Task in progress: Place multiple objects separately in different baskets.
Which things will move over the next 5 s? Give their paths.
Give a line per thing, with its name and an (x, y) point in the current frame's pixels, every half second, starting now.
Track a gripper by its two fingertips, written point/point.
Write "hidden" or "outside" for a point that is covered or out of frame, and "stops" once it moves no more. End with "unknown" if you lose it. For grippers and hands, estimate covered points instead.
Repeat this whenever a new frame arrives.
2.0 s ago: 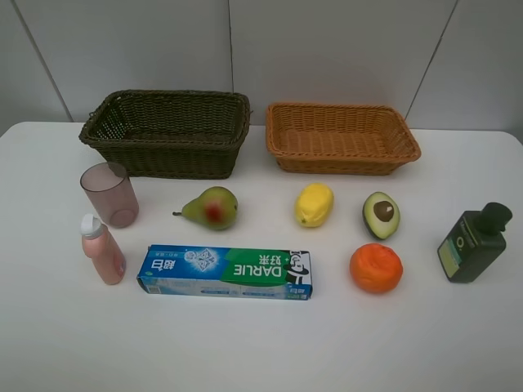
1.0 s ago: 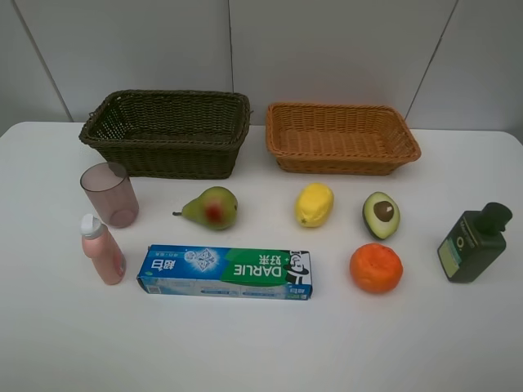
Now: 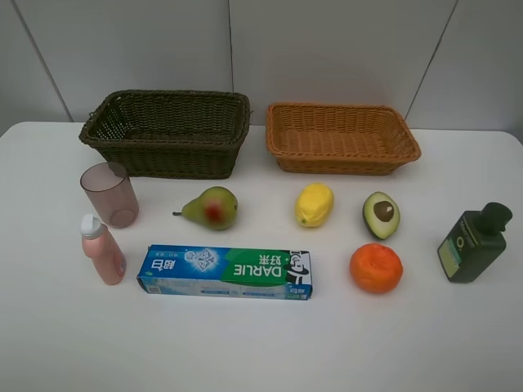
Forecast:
dark green bottle: (473, 244) (473, 244) (473, 244) (473, 244) (473, 244) (473, 244) (473, 244) (470, 242) (470, 242) (471, 242) (474, 212)
robot gripper: outside outside outside (479, 207)/(521, 224) (460, 212)/(521, 228) (441, 221)/(513, 238) (449, 224)/(499, 238) (460, 225)/(484, 235) (460, 225)/(484, 235) (461, 224)/(485, 234) (464, 193)/(489, 202)

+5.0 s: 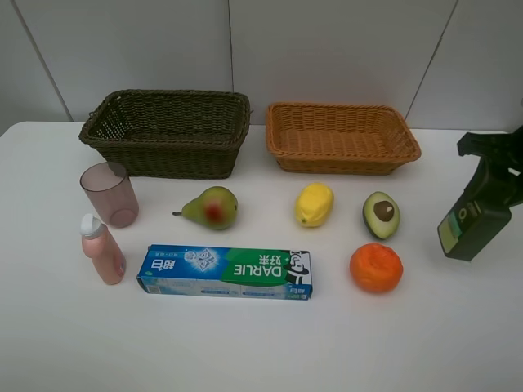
dark green bottle: (477, 217) (441, 149) (345, 101) (273, 88) (223, 96) (206, 107) (212, 119) (212, 121) (206, 129) (173, 144) (168, 145)
robot gripper: (467, 198)/(492, 208) (429, 128)/(455, 136) (333, 78)/(358, 86) (261, 67)/(285, 74) (212, 79)/(233, 85) (196, 92)/(215, 98) (202, 108)/(220, 113) (203, 110)/(221, 115) (196, 104)/(228, 110) (183, 88)/(238, 90) (183, 56)/(238, 56)

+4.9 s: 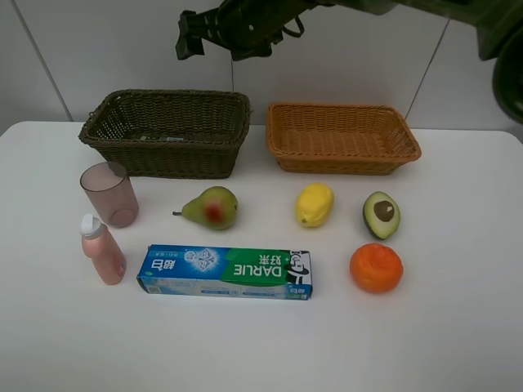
robot gripper: (180, 58)/(235, 60) (199, 46)/(256, 39) (239, 56)/(298, 42) (282, 94)/(343, 75) (319, 157)/(386, 147) (343, 182)/(407, 184) (352, 196)/(412, 201) (357, 206)/(413, 215) (354, 213)/(409, 221) (353, 217)/(403, 224) (352, 219)/(396, 225)

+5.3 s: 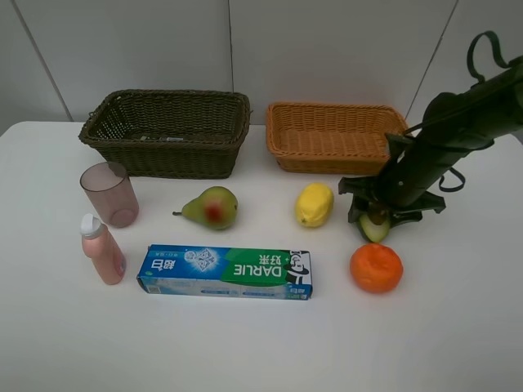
avocado half: (373, 220) (380, 199) (386, 177) (386, 154) (383, 135) (381, 117) (386, 125) (374, 131) (360, 135) stops
robot gripper: (351, 220)/(391, 225) (357, 198)/(399, 203) (362, 174)/(406, 180) (363, 151)/(405, 156) (363, 130)/(400, 135) (364, 110)/(396, 115) (368, 117)/(400, 122) (366, 119)/(409, 127) (363, 120)/(417, 130) (362, 133)/(415, 140) (359, 163)/(416, 169)

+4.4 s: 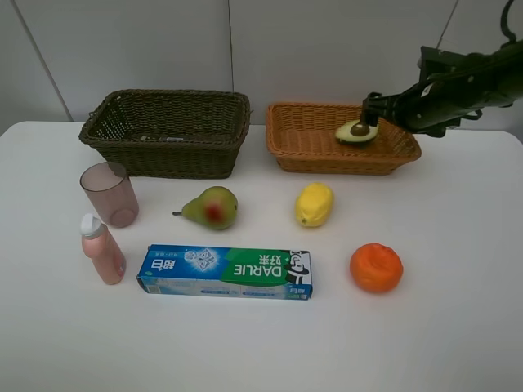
robot gripper: (363, 124)/(414, 132) (360, 155)/(415, 161) (357, 185)/(416, 190) (354, 213)/(415, 217) (349, 237)/(411, 242) (345, 260)/(408, 266) (345, 265)/(408, 270) (344, 267)/(407, 272) (345, 269)/(405, 273) (349, 269)/(403, 273) (350, 269)/(403, 273)

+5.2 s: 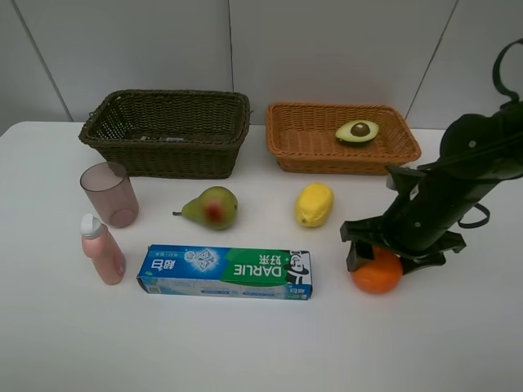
avocado half: (357, 132) (357, 132) (357, 132) (357, 132) (357, 132) (357, 132) (355, 130) (354, 127) (350, 125) stops
orange: (376, 268) (374, 228) (372, 187) (370, 140) (372, 112) (373, 125) (372, 136) (369, 141) stops
robot gripper: (350, 269)/(403, 273) (348, 230)/(401, 233) (346, 190)/(400, 193) (344, 141)/(398, 145) (348, 111)/(398, 115) (352, 125)/(397, 127) (352, 132)/(398, 133) (349, 130)/(401, 131) (349, 131)/(401, 132) (347, 130)/(400, 132) (318, 137)/(375, 152)

